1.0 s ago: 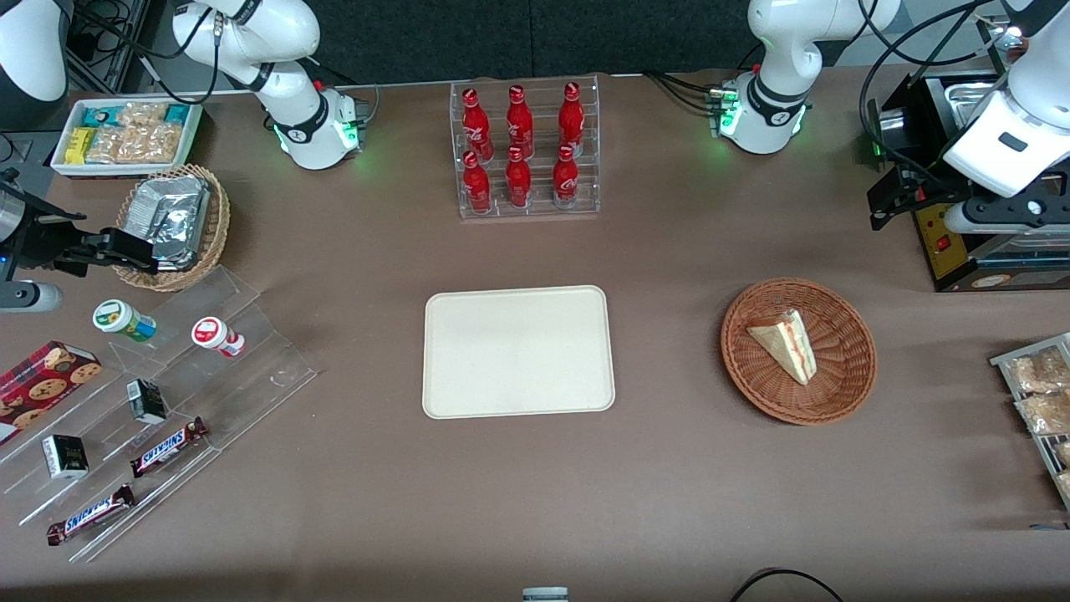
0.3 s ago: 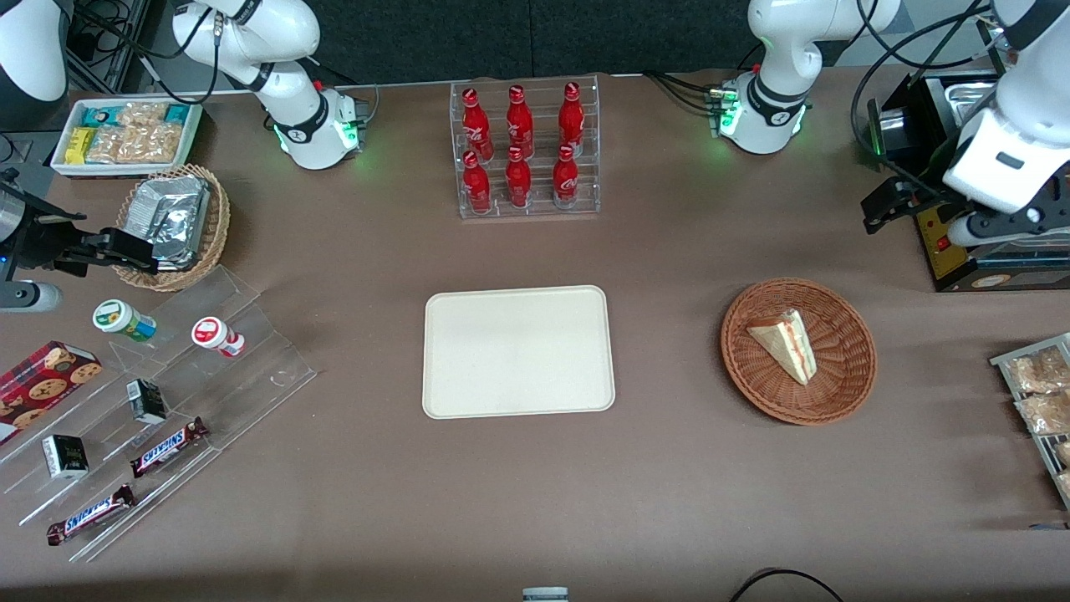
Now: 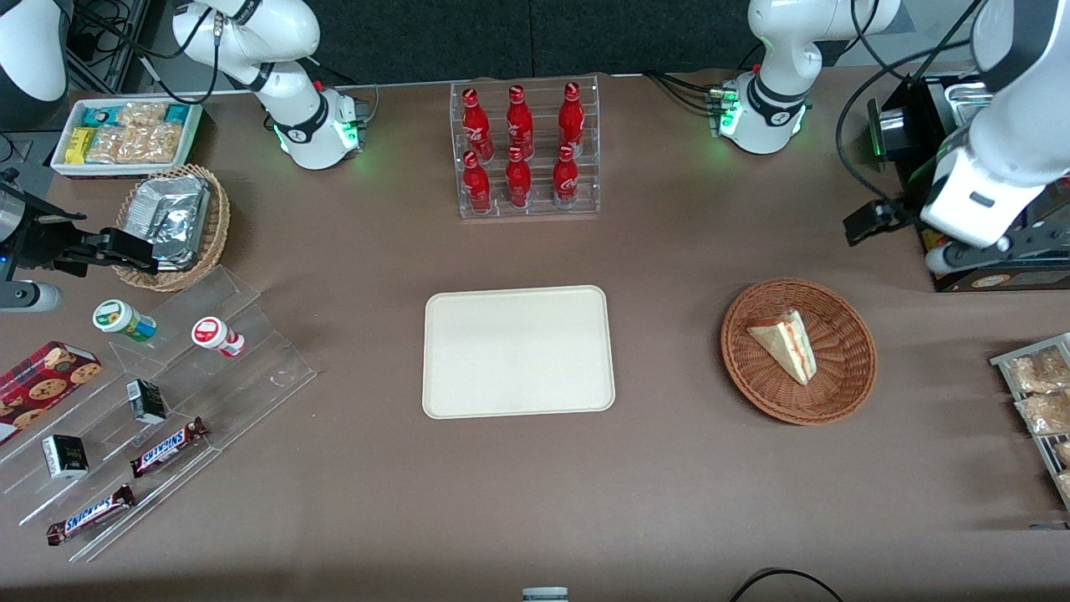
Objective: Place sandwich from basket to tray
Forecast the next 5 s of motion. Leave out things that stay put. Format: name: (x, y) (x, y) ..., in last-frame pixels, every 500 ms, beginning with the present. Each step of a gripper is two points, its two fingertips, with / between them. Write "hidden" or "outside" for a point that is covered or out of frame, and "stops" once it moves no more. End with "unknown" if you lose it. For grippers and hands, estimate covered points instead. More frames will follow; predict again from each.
triangular sandwich: (786, 344) (786, 344) (786, 344) (786, 344) (786, 345) (787, 364) (706, 355) (638, 350) (570, 346) (525, 343) (523, 344)
gripper: (851, 241)/(913, 227) (808, 313)/(856, 289) (781, 335)/(820, 310) (768, 341)/(805, 318) (767, 347)/(795, 329) (777, 358)/(791, 350) (695, 341)/(704, 338) (593, 314)/(602, 314) (534, 315)/(542, 315) (523, 325)/(530, 326) (519, 335)/(530, 335)

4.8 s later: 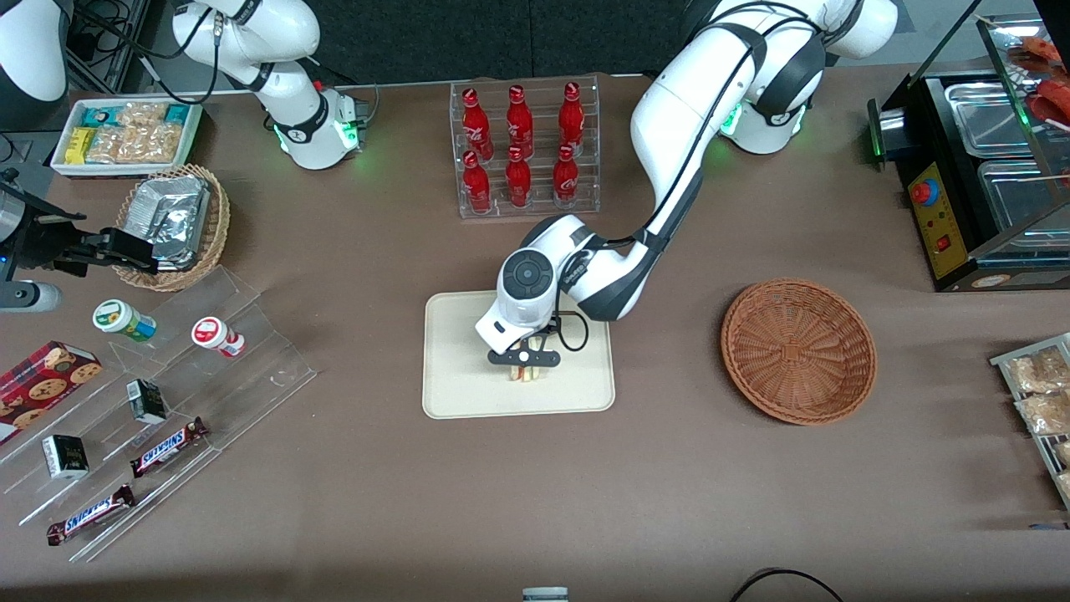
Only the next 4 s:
gripper: (521, 334)/(529, 335) (507, 335)/(538, 336) (563, 339)/(612, 340) (659, 327)/(709, 332) (744, 306)/(797, 316) (815, 265)/(874, 273) (846, 247)/(911, 254) (875, 224)/(947, 230) (882, 219)/(956, 224)

